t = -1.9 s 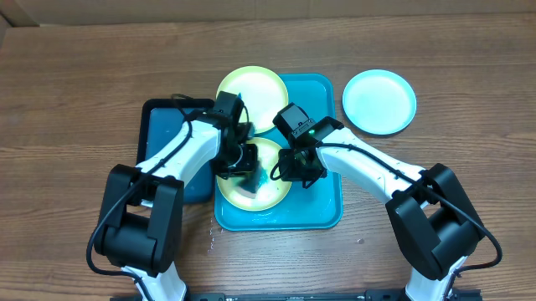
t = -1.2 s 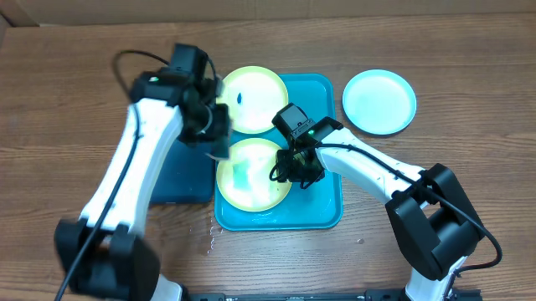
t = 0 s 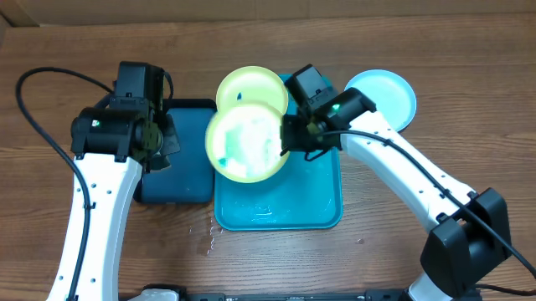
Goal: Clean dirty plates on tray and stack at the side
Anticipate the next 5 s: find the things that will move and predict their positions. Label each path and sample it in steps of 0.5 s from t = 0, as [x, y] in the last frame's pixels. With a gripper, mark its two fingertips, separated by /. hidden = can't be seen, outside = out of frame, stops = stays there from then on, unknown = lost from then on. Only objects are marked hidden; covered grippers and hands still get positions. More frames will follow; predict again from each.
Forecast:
yellow-green plate: [248, 141] [193, 127] [163, 116] [142, 93] [133, 80] [131, 78] [131, 77] [140, 89] [161, 106] [224, 87] [325, 74]
dark scrubbing sponge: [159, 160] [162, 179] [166, 180] [168, 180] [168, 180] [168, 180] [168, 180] [169, 180] [170, 179] [173, 170] [182, 161]
robot's left gripper: [151, 144]/[151, 144] [155, 165]/[155, 164] [160, 164]/[161, 164] [161, 165]/[161, 165] [162, 165]/[162, 165] [162, 164]/[162, 164] [162, 164]/[162, 164] [162, 163]/[162, 163] [163, 164]/[163, 164] [164, 160]/[164, 160] [180, 140]/[180, 140]
robot's right gripper: [288, 142]/[288, 142] [234, 130]/[234, 130] [205, 109]/[205, 109] [189, 79]/[189, 79] [182, 65]/[182, 65] [182, 63]/[182, 63] [181, 62]/[181, 62] [182, 63]/[182, 63] [211, 100]/[212, 100] [259, 77]/[259, 77] [372, 90]/[372, 90]

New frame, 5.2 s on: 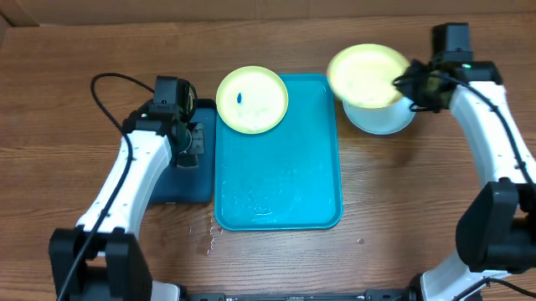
yellow-green plate: [368, 76] [376, 92] [382, 104] stops
yellow-green plate: [252, 100] [252, 100] [252, 100] [252, 100] [252, 100] [252, 100] [252, 100] [252, 100] [252, 100] [253, 102] [254, 112]
dark scrubbing sponge: [187, 158] [188, 157] [188, 154] [186, 145] [183, 135] stops
robot's left gripper: [186, 144]/[186, 144] [188, 142]/[188, 142] [188, 143]/[188, 143] [187, 144]/[188, 144] [171, 142]/[172, 142] [171, 147]/[187, 145] stops
robot's right gripper: [409, 91]/[409, 91] [423, 111]/[423, 111] [409, 120]/[414, 123] [391, 115]/[406, 125] [350, 111]/[365, 115] [309, 93]/[326, 93] [283, 92]/[299, 90] [282, 103]/[293, 102] [285, 107]/[293, 107] stops

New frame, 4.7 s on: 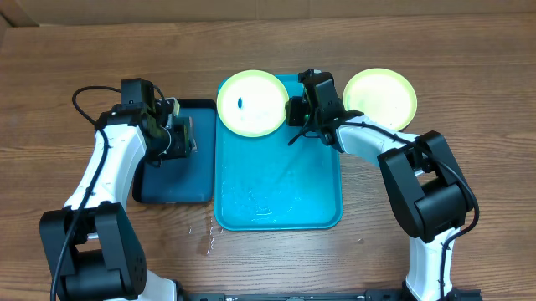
yellow-green plate: [253, 104] [255, 117] [269, 130] [280, 159] [281, 166] stops
robot's left gripper: [172, 149]/[189, 147] [172, 149]/[189, 147] [173, 150]/[192, 147] [174, 151]/[194, 148] [175, 151]/[194, 148] [175, 151]/[194, 148] [174, 151]/[195, 148] [176, 149]/[192, 146] [171, 135]/[185, 133] [177, 138]/[189, 136] [179, 137]/[192, 134]
robot's right gripper: [288, 107]/[292, 107] [292, 112]/[292, 112] [309, 127]/[309, 127] [318, 154]/[318, 154] [308, 160]/[333, 166] [319, 172]/[326, 174] [322, 173]/[322, 173] stops

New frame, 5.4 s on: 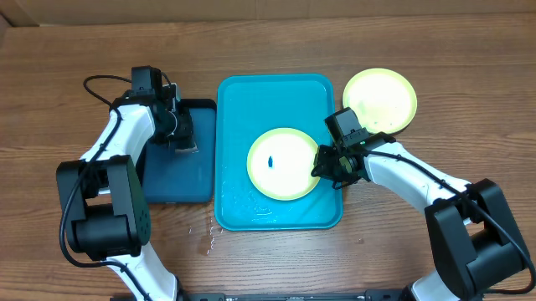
dark scrubbing sponge: [185, 135] [185, 135] [186, 136] [186, 136] [186, 137] [186, 138] [180, 137] [170, 139] [177, 155] [178, 160] [171, 143]
robot's left gripper: [179, 132]/[190, 129] [185, 132]/[186, 132] [184, 138]/[187, 137] [180, 133]/[188, 131] [179, 132]/[187, 130] [181, 136]/[190, 133] [184, 141]/[184, 141] [170, 133]/[170, 133] [178, 151]/[178, 151] [178, 155]/[179, 155] [172, 141]/[172, 141]

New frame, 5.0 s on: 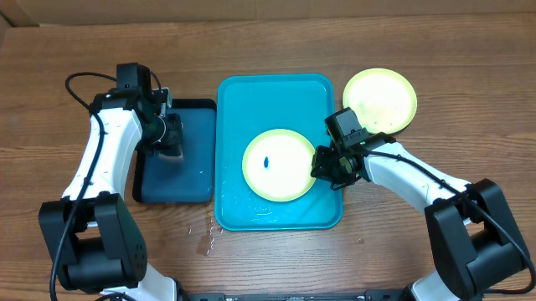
yellow-green plate: [280, 165] [278, 163] [274, 163] [267, 166] [261, 167] stops
dark scrubbing sponge: [171, 143] [170, 142] [193, 135] [242, 146] [254, 160] [251, 160] stops
robot's left gripper: [172, 141]/[172, 141] [175, 149]/[175, 149] [188, 117]/[189, 117] [261, 144]/[261, 144] [254, 151]/[254, 151] stops
robot's right gripper: [314, 172]/[319, 174] [314, 170]/[314, 170] [312, 171]/[312, 171] [304, 174]/[304, 174] [296, 177]/[297, 177] [280, 171]/[311, 176] [280, 163]/[315, 166] [290, 166]/[302, 166] [295, 167]/[302, 168] [298, 172]/[302, 172] [298, 173]/[299, 173]

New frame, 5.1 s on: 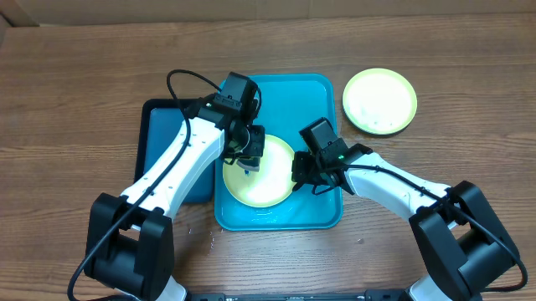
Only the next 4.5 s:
dark scrubbing sponge: [249, 159] [248, 168] [256, 171] [263, 169] [256, 169] [248, 168] [249, 163] [250, 159] [258, 164] [265, 169]
robot's left gripper: [251, 150]/[251, 150] [250, 160]/[251, 160] [253, 168]/[253, 168] [275, 164]/[275, 164] [250, 160]/[250, 160] [252, 166]/[252, 166] [269, 164]/[269, 164] [251, 157]/[251, 157] [249, 170]/[249, 170] [267, 166]/[267, 166]

